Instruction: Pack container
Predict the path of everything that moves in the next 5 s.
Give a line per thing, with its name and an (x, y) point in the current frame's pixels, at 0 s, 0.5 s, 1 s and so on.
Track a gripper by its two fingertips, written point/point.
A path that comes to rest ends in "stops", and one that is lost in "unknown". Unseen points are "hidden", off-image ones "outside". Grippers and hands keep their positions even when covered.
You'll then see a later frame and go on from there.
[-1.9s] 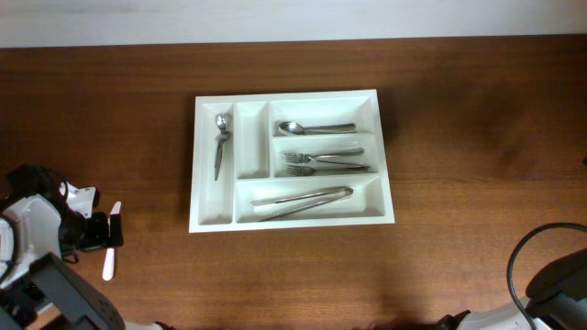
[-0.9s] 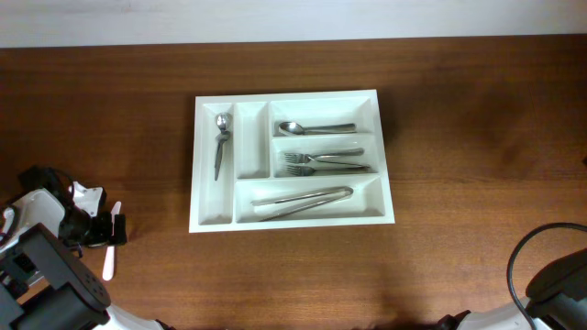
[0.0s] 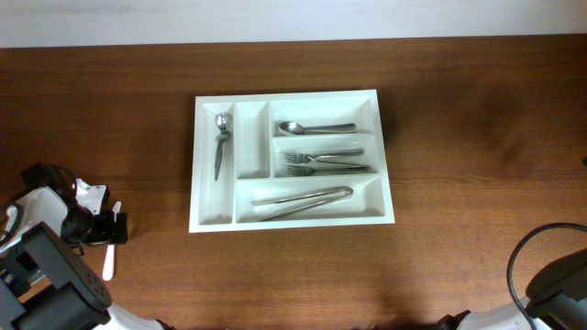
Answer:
pale pink plastic knife: (111, 241) (111, 241) (111, 241) (111, 241) (111, 241) (109, 240) (113, 210) (155, 153) (235, 115) (254, 119) (255, 131)
robot's left gripper: (84, 245)/(127, 239) (87, 246)/(129, 239) (94, 244)/(123, 240) (100, 246)/(121, 244) (104, 244)/(118, 243) (109, 242)/(111, 242) (111, 209)/(114, 208) (152, 141)/(156, 141) (233, 115)/(237, 116) (250, 123)/(254, 123) (251, 134)/(254, 134)

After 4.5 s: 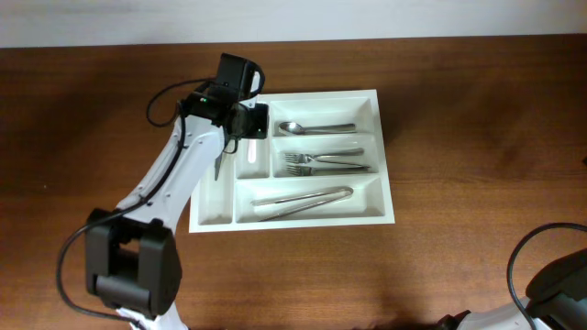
pale pink plastic knife: (254, 119) (255, 131) (253, 145) stops
robot's left gripper: (250, 123)/(254, 123) (251, 134)/(254, 134) (246, 134)/(258, 134) (225, 95)/(270, 104) (182, 101)/(239, 117) (141, 176)/(208, 190) (120, 254)/(185, 263) (124, 247)/(188, 256) (167, 195)/(223, 209) (151, 208)/(206, 219) (160, 209)/(211, 216)

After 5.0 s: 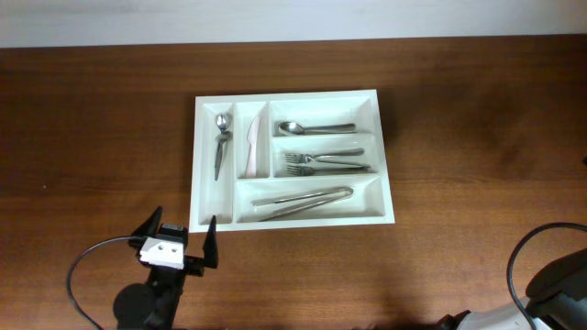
robot's left gripper: (160, 209)/(211, 216) (147, 213)/(198, 211) stops
robot's right gripper: outside outside outside outside outside outside (556, 96)/outside (501, 154)/(565, 164) (457, 174)/(516, 170) (444, 184)/(499, 179) (429, 189)/(480, 186)

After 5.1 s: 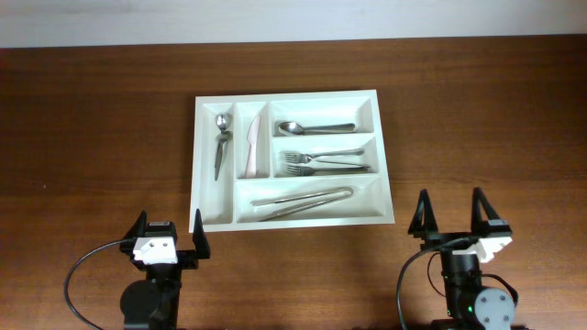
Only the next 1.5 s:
robot's right gripper: (424, 190)/(473, 188) (411, 201)/(457, 201) stops

